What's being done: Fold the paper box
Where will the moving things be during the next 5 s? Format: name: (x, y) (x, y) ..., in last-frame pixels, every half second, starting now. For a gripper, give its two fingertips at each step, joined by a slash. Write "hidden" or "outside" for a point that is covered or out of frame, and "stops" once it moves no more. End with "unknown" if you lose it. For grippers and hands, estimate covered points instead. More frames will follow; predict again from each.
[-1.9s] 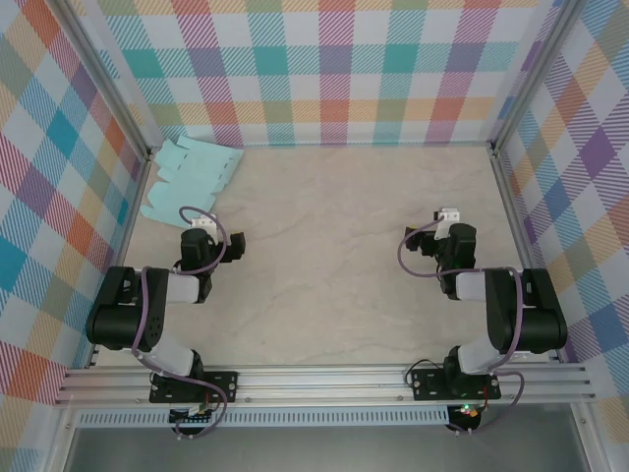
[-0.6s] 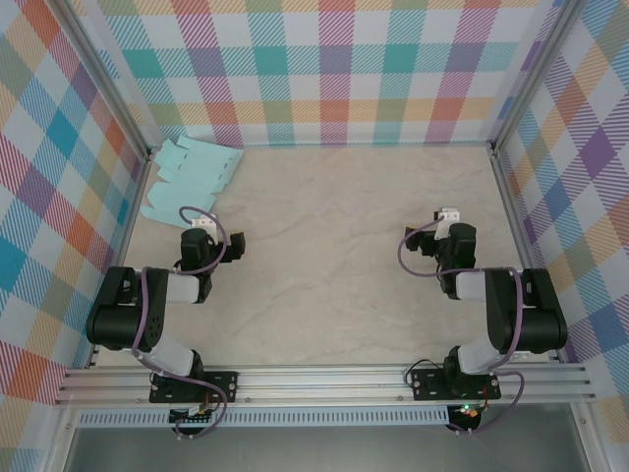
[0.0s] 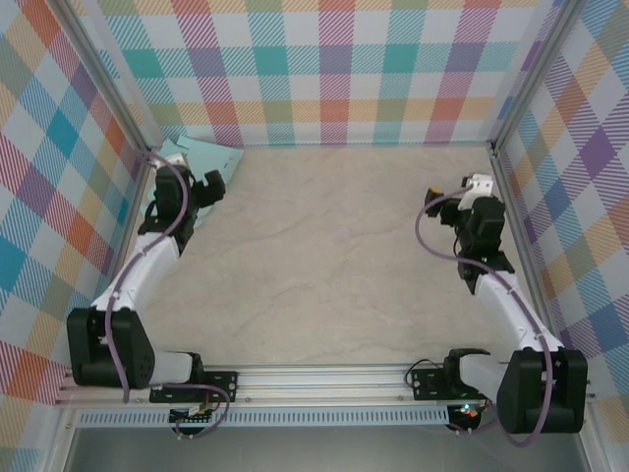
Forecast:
light blue paper box: (190, 181) (190, 182) (197, 188) (213, 199) (231, 212) (258, 230) (286, 249) (308, 264) (311, 265) (315, 262) (326, 259)
robot's left gripper: (177, 190)/(212, 178) (206, 175)/(239, 171) (222, 171)/(240, 171) (241, 183)/(241, 183) (281, 207)/(281, 207) (335, 245)/(352, 246) (247, 194)/(281, 188) (237, 220)/(270, 216) (257, 235)/(283, 233) (271, 240)/(275, 240) (279, 241)/(279, 241)
robot's right gripper: (436, 189)/(473, 193) (450, 195)/(482, 215) (438, 207)/(468, 226) (428, 206)/(458, 225) (413, 199)/(441, 220) (411, 204)/(437, 226) (377, 233)/(404, 247) (354, 240)/(373, 252) (362, 251)/(363, 251) (364, 235)/(365, 235) (371, 223)/(385, 226)

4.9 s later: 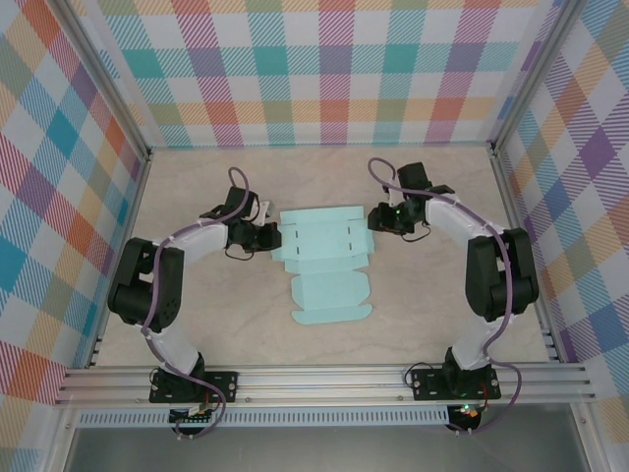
light blue paper box: (325, 261) (329, 253) (333, 245) (333, 240) (333, 243) (335, 245) (338, 248) (340, 251) (344, 254) (346, 257) (344, 252)
robot's left gripper: (279, 243)/(279, 243) (280, 235)/(280, 235) (284, 233)/(284, 233) (285, 228)/(285, 228) (284, 231)/(284, 231) (287, 230)/(287, 230) (293, 232)/(293, 232) (293, 232)/(293, 232) (295, 235)/(295, 235) (301, 236)/(301, 236) (291, 231)/(291, 231)
robot's right gripper: (370, 226)/(381, 228) (330, 227)/(347, 226) (305, 257)/(323, 251) (304, 249)/(319, 244) (320, 240)/(334, 238) (317, 221)/(334, 226) (291, 195)/(314, 200) (304, 207)/(326, 209) (320, 206)/(340, 212) (333, 182)/(348, 207) (333, 191)/(343, 213)

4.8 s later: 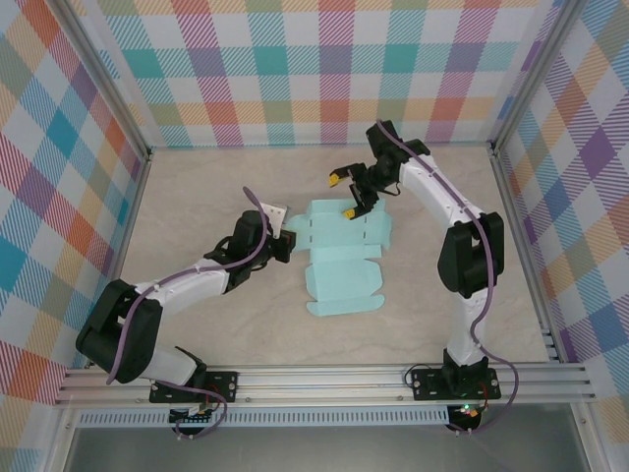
light blue paper box: (341, 253) (349, 251) (358, 249) (362, 247) (366, 245) (367, 245) (371, 246) (373, 247) (374, 250) (373, 249) (369, 246)
robot's left gripper: (294, 234)/(294, 234) (290, 228)/(290, 228) (271, 230)/(299, 237) (293, 247)/(315, 267) (308, 255)/(324, 277) (317, 251)/(331, 270) (319, 246)/(338, 270) (326, 251)/(343, 275) (326, 245)/(343, 265) (328, 254)/(342, 273) (330, 260)/(341, 276)
robot's right gripper: (332, 187)/(343, 212) (339, 200)/(343, 209) (343, 207)/(345, 209) (339, 219)/(341, 221) (337, 216)/(338, 217) (337, 219)/(338, 220) (340, 220)/(341, 221) stops

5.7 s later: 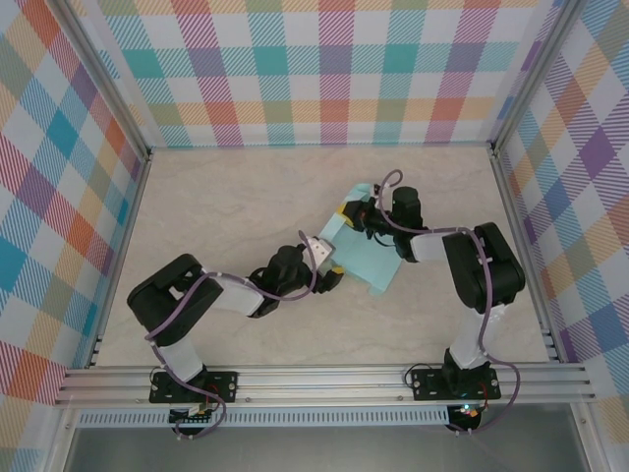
light blue paper box: (365, 241) (346, 227) (347, 229) (350, 229) (354, 230) (359, 230) (363, 230) (366, 232) (366, 238) (353, 251) (333, 269)
robot's left gripper: (321, 248)/(340, 267) (297, 244)/(312, 257) (298, 246)/(311, 256) (303, 236)/(314, 244) (311, 236)/(320, 242) (316, 233)/(326, 237) (321, 230)/(331, 233) (325, 226)/(337, 228) (324, 227)/(331, 228) (321, 228)/(323, 228) (312, 233)/(314, 234)
robot's right gripper: (337, 210)/(338, 211) (325, 199)/(325, 200) (324, 202)/(324, 202) (323, 203)/(323, 203) (328, 202)/(328, 202) (335, 200)/(335, 201) (343, 200)/(343, 201) (350, 201)/(350, 202) (348, 203)/(348, 204) (340, 223)/(345, 233) (383, 196)/(398, 210)

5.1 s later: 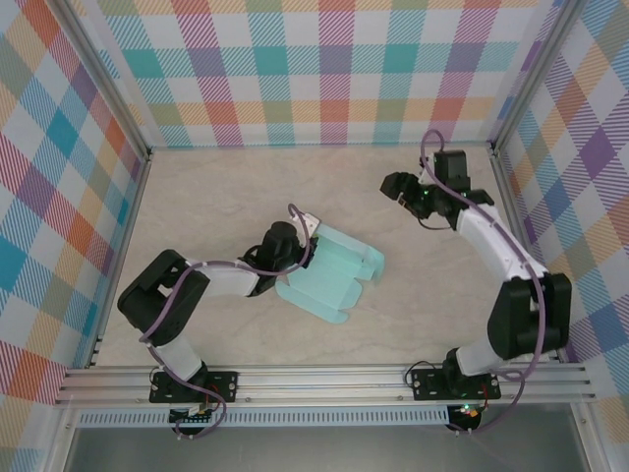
light blue paper box: (329, 272) (328, 281) (327, 289) (328, 291) (329, 294) (329, 292) (335, 288) (332, 288) (327, 290) (322, 292) (321, 294)
robot's left gripper: (312, 233)/(313, 234) (324, 243)/(325, 245) (324, 247)/(327, 250) (325, 252)/(328, 256) (321, 258)/(325, 262) (321, 257)/(322, 258) (321, 251)/(322, 252) (318, 250)/(325, 254) (308, 252)/(317, 258) stops
robot's right gripper: (381, 189)/(398, 201) (365, 230)/(382, 241) (341, 235)/(354, 241) (338, 247)/(349, 252) (334, 248)/(344, 252) (330, 252)/(340, 255) (329, 248)/(337, 250) (329, 250)/(336, 251) (328, 252)/(335, 253) (327, 253)/(334, 254) (325, 256)/(332, 258)

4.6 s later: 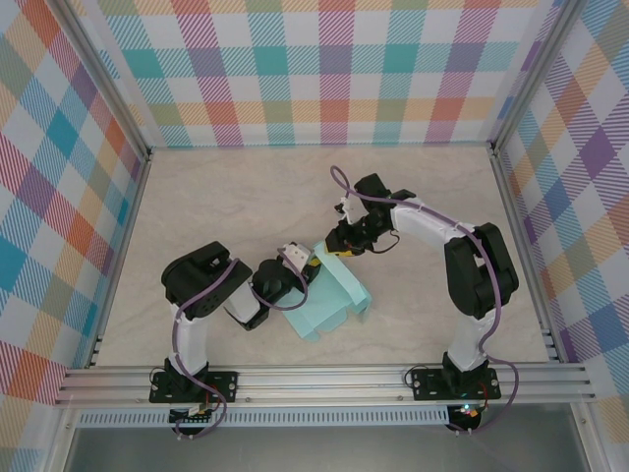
robot's left gripper: (309, 251)/(318, 257) (307, 256)/(315, 264) (314, 261)/(317, 263) (318, 259)/(321, 262) (316, 264)/(320, 268) (315, 263)/(317, 264) (315, 261)/(316, 262) (309, 255)/(313, 257) (301, 255)/(313, 260) (299, 258)/(309, 264) (306, 259)/(307, 260)
robot's right gripper: (326, 253)/(333, 255) (325, 258)/(332, 260) (323, 265)/(329, 266) (324, 263)/(331, 264) (323, 265)/(329, 266) (322, 263)/(328, 263) (321, 261)/(328, 261) (320, 257)/(325, 257) stops

